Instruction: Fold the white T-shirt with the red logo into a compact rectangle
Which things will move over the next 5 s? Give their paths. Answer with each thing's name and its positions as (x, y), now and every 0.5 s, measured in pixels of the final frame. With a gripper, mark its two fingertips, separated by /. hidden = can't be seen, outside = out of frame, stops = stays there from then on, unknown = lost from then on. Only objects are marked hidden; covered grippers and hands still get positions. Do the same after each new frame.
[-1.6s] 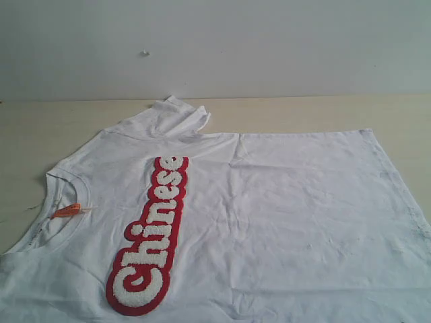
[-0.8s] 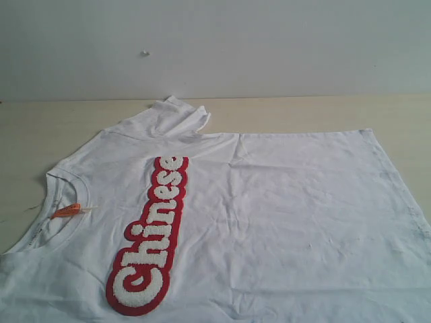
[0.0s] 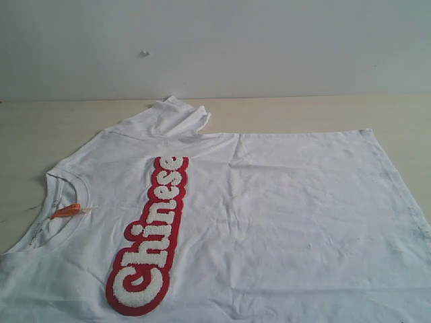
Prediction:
robot's left gripper: outside outside outside outside (42, 102)/(42, 102) (64, 187)/(64, 187) (57, 212)/(55, 218) (79, 187)/(62, 270) (64, 179)/(39, 252) (70, 187)/(39, 243) (74, 191)/(41, 247)
robot's right gripper: outside outside outside outside outside (391, 185)/(391, 185) (406, 236)/(402, 202) (409, 266)/(400, 183) (430, 268)/(410, 189) (419, 251)/(396, 188) (418, 252)/(400, 198)

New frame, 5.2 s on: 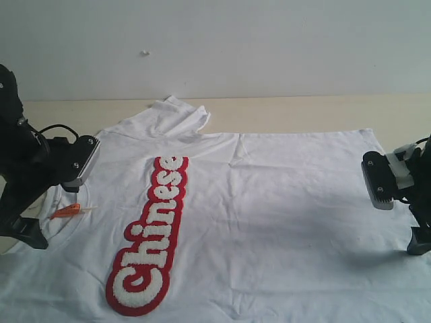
white T-shirt with red logo: (228, 227) (228, 228) (227, 229) (226, 229) (226, 229) (224, 228) (207, 217) (184, 197) (180, 164) (173, 152) (183, 221)
robot's left gripper: (75, 193)/(42, 248) (76, 196)/(43, 250) (76, 202)/(43, 256) (87, 207)/(60, 261) (87, 215)/(64, 261) (79, 231)/(78, 233) (66, 160)/(66, 163) (20, 124)/(20, 127) outside outside outside
robot's right gripper: (413, 255)/(394, 203) (411, 257)/(399, 230) (399, 231)/(398, 230) (398, 231)/(398, 229) (398, 231)/(397, 230) (398, 230)/(397, 229) (407, 198)/(407, 196) (426, 153)/(426, 152) outside outside outside

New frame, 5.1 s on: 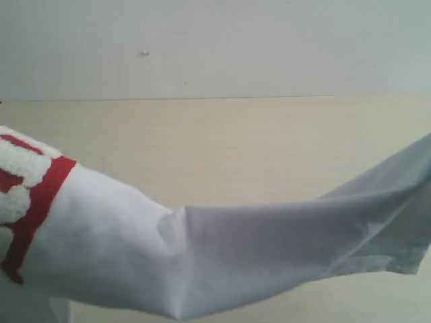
white T-shirt with red logo: (185, 239) (192, 266) (183, 249) (169, 218) (160, 218) (160, 218) (160, 218) (159, 216) (156, 211) (154, 207) (154, 207)
robot's left gripper: outside outside outside (26, 140)/(33, 144) (9, 112)/(30, 121) (28, 138)/(29, 138) (65, 185)/(66, 186) (73, 208)/(74, 208) (16, 208)/(42, 212) outside/(28, 298) (8, 305)/(50, 308)
robot's right gripper: outside outside (427, 200)/(427, 199) (349, 159)/(353, 155) (326, 155)/(355, 135) (320, 198)/(334, 190) (329, 235)/(332, 233) (316, 208)/(319, 207) (320, 209)/(323, 208) (323, 230)/(325, 229) (323, 233)/(325, 232)

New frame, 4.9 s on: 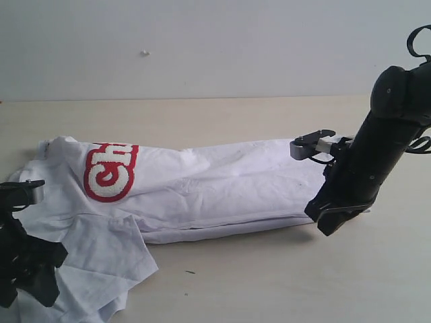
white T-shirt with red logo: (154, 207) (154, 207) (159, 204) (168, 198) (179, 191) stops
robot's left gripper: (15, 302)/(55, 302) (9, 318)/(49, 319) (37, 320)/(39, 320) (53, 263)/(55, 263) (92, 173)/(94, 172) (92, 158)/(119, 146) (104, 172)/(117, 166) (89, 174)/(90, 174) (100, 168)/(100, 167) (105, 165)/(105, 165) (111, 178)/(111, 178)
robot's right gripper: (323, 233)/(325, 232) (322, 233)/(325, 232) (322, 233)/(324, 232) (323, 236)/(325, 234) (324, 239)/(326, 238) (321, 238)/(323, 237) stops

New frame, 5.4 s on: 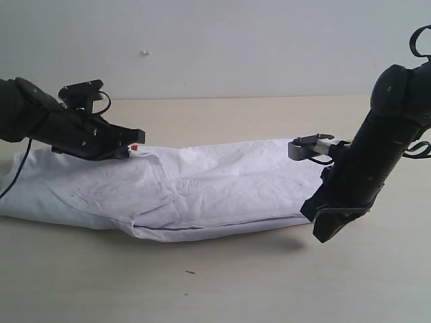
white T-shirt with red logo: (181, 190) (181, 188) (192, 193) (225, 212) (232, 217) (232, 217) (236, 218) (244, 222) (253, 225) (211, 205) (170, 185)
robot's left gripper: (128, 153)/(129, 153) (123, 138)/(138, 138) (118, 182)/(126, 182) (108, 186)/(120, 187) (85, 193)/(100, 191) (33, 153)/(60, 139) (31, 179)/(57, 166) (69, 183)/(87, 171) (108, 196)/(111, 194) (45, 161)/(49, 158) (50, 87)/(52, 83)
robot's right gripper: (318, 240)/(320, 239) (310, 198)/(312, 198) (337, 207)/(340, 206) (382, 267)/(384, 266) (348, 235)/(350, 234) (348, 235)/(350, 233) (341, 238)/(343, 236) (338, 237)/(340, 236) (338, 237)/(340, 236) (339, 226)/(341, 225) (337, 202)/(339, 201)

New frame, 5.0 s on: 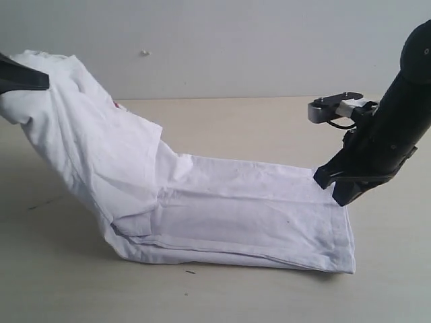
white T-shirt with red logo: (170, 185) (205, 197) (235, 208) (244, 217) (245, 217) (245, 217) (245, 217) (243, 214) (236, 210) (220, 211) (218, 211)
robot's left gripper: (50, 87)/(52, 83) (168, 98)/(172, 95) (251, 148)/(257, 148) (281, 176)/(308, 177) (257, 177)/(277, 181) (211, 195)/(229, 202) (205, 203)/(224, 209) (201, 209)/(219, 217) (185, 209)/(202, 216) (158, 210)/(175, 213) (159, 196)/(177, 199)
robot's right gripper: (337, 202)/(339, 201) (344, 177)/(347, 176) (354, 158)/(357, 157) (349, 158)/(352, 157) (356, 166)/(359, 165) (321, 188)/(324, 187) (314, 220)/(317, 219) (309, 201)/(311, 201) (300, 192)/(303, 192) (282, 191)/(284, 191) (279, 171)/(281, 171)

